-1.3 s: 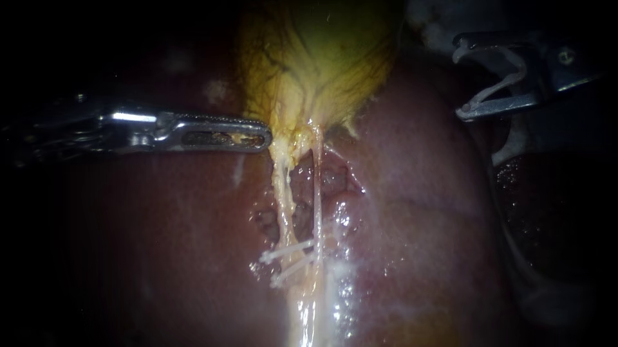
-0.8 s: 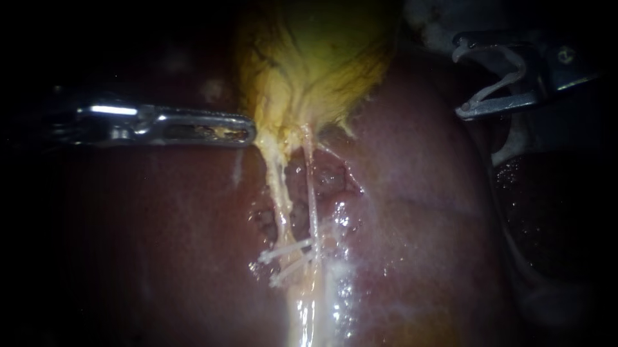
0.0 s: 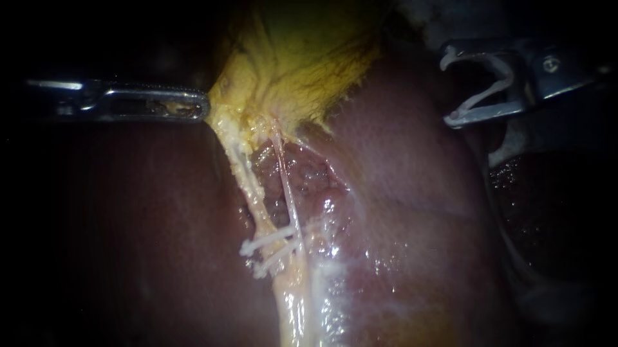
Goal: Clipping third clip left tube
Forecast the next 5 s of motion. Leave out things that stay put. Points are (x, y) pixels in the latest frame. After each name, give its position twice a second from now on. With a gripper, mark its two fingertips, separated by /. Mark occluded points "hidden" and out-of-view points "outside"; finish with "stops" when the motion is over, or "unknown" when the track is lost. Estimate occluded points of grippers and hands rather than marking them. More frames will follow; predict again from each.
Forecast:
white surgical clip: (479, 85) (428, 132) (369, 176) (329, 200) (318, 208) (308, 216) (285, 220) (253, 229) (247, 205) (244, 202) (241, 200)
right gripper: (443, 45)/(447, 124) (392, 98)/(399, 174) (334, 144)/(343, 215) (297, 173)/(303, 238) (290, 183)/(294, 243) (282, 193)/(285, 249) (261, 200)/(262, 254) (226, 216)/(235, 262) (218, 192)/(227, 236) (216, 196)/(217, 220) (214, 199)/(211, 211)

